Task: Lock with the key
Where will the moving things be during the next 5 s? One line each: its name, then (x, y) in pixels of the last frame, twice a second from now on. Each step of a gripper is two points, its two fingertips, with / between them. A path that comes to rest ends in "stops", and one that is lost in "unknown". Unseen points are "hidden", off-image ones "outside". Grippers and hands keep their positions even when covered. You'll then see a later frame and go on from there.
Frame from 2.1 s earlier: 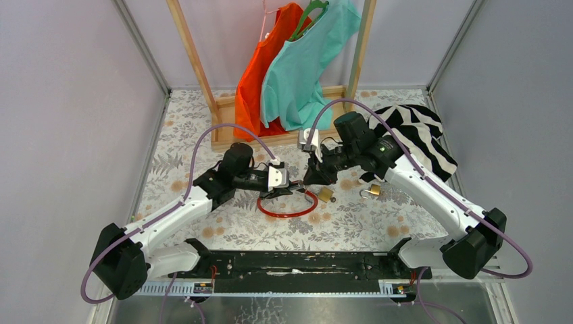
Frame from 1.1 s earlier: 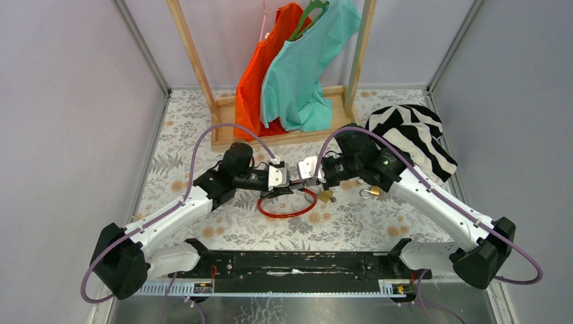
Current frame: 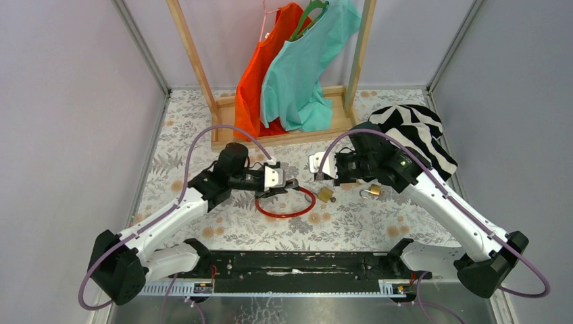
red cable lock: (286, 200) (261, 175) (250, 177) (252, 183) stops
bunch of metal keys: (316, 178) (320, 182) (312, 194) (304, 199) (290, 204) (273, 217) (261, 230) stops
robot's left gripper: (289, 185)/(289, 191) (258, 156)/(261, 161) (237, 152)/(241, 152) (236, 162)/(241, 160) (229, 166)/(241, 163) (206, 133)/(227, 134) (194, 124)/(217, 126) (217, 137)/(238, 148) (248, 157)/(262, 174) stops
robot's right gripper: (326, 172)/(326, 172) (321, 180)/(321, 180) (312, 194)/(312, 194) (304, 197)/(304, 197) (293, 199)/(293, 199) (268, 215)/(268, 215) (260, 225)/(264, 208) (300, 190)/(309, 170) (324, 196)/(336, 179) (323, 205)/(335, 189) (324, 202)/(332, 190)

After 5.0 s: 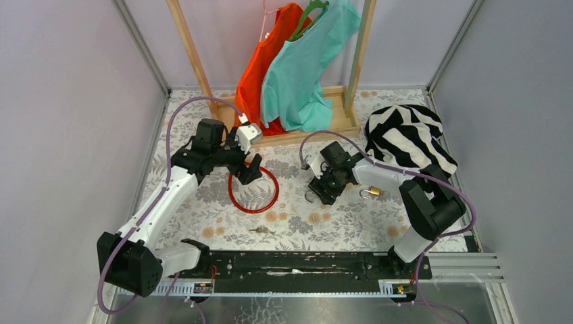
large brass padlock: (323, 194) (320, 197) (306, 178) (304, 180) (304, 181) (303, 184) (302, 185) (302, 185) (305, 181) (314, 164) (319, 159)
robot's left gripper: (249, 156)/(263, 174) (252, 157)/(266, 176) (277, 156)/(284, 179) (289, 171)/(292, 185) (291, 184)/(292, 189) (294, 188)/(294, 189) (292, 188)/(292, 194) (292, 193)/(292, 193) (294, 188)/(294, 188) (304, 167)/(304, 167) (307, 162)/(307, 162)
robot's right gripper: (324, 203)/(332, 190) (326, 200)/(330, 193) (313, 184)/(315, 173) (311, 187)/(312, 177) (310, 188)/(310, 179) (308, 191)/(309, 182) (308, 192)/(309, 184) (309, 192)/(309, 184) (311, 189)/(312, 176) (317, 173)/(318, 153) (324, 170)/(326, 155)

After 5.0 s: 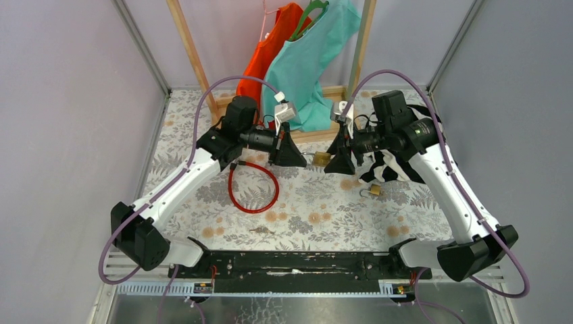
large brass padlock: (319, 158) (318, 160) (315, 162) (314, 160) (312, 159) (310, 158) stops
robot's right gripper: (324, 170)/(326, 154) (320, 165)/(320, 160) (317, 167)/(318, 163) (315, 165)/(315, 162) (311, 163)/(312, 160) (309, 161)/(310, 158) (305, 159)/(306, 156) (305, 158)/(306, 156) (308, 167)/(311, 150) (316, 172)/(318, 155) (316, 158)/(317, 155)

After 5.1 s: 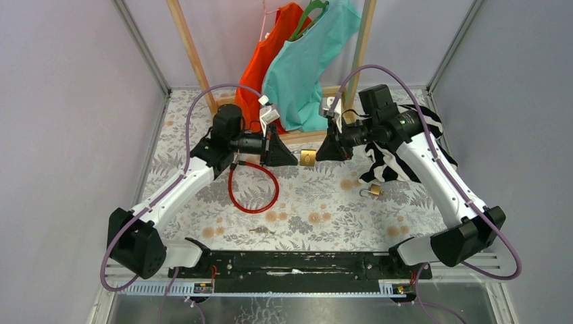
large brass padlock: (306, 158) (304, 157) (301, 152) (293, 144) (289, 144) (295, 156) (310, 179) (309, 182) stops
robot's left gripper: (299, 161)/(299, 161) (298, 161)/(298, 161) (294, 156)/(294, 156) (271, 136)/(271, 136) (271, 136)/(271, 136) (294, 166)/(294, 166) (304, 180)/(304, 180) (303, 183)/(307, 184) (295, 181)/(306, 185) (291, 169)/(303, 178) (290, 165)/(302, 176)
robot's right gripper: (316, 158)/(316, 156) (319, 157)/(319, 157) (336, 167)/(336, 167) (311, 206)/(311, 206) (307, 214)/(310, 204) (337, 182)/(350, 164) (358, 191)/(376, 175) (359, 195)/(378, 179) (365, 199)/(381, 182) (371, 200)/(380, 183) (372, 197)/(376, 186)

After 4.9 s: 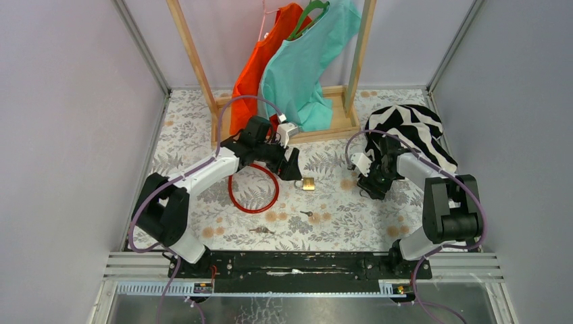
small brass padlock: (372, 191) (371, 192) hidden (321, 162) (322, 163) (322, 164) (322, 166) (322, 167) (323, 168) (323, 168) (314, 169)
robot's left gripper: (290, 165)/(302, 176) (288, 161)/(301, 173) (295, 160)/(302, 173) (310, 162)/(315, 172) (315, 166)/(317, 170) (316, 167)/(318, 169) (315, 168)/(317, 171) (314, 170)/(317, 173) (315, 170)/(317, 173) (315, 174)/(315, 174) (308, 167)/(308, 167)
robot's right gripper: (372, 198)/(377, 184) (372, 197)/(375, 189) (348, 169)/(351, 160) (326, 165)/(329, 155) (325, 167)/(328, 157) (325, 168)/(327, 157) (325, 171)/(327, 161) (325, 173)/(327, 162) (326, 175)/(328, 164) (326, 175)/(327, 165) (319, 183)/(321, 164)

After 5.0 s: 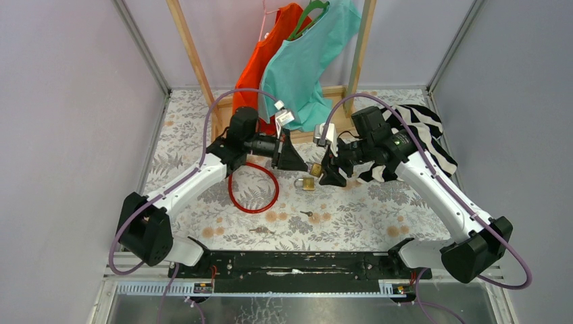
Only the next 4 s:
robot's right gripper: (320, 183)/(321, 164) (315, 177)/(316, 162) (312, 171)/(313, 170) (311, 175)/(311, 173) stops

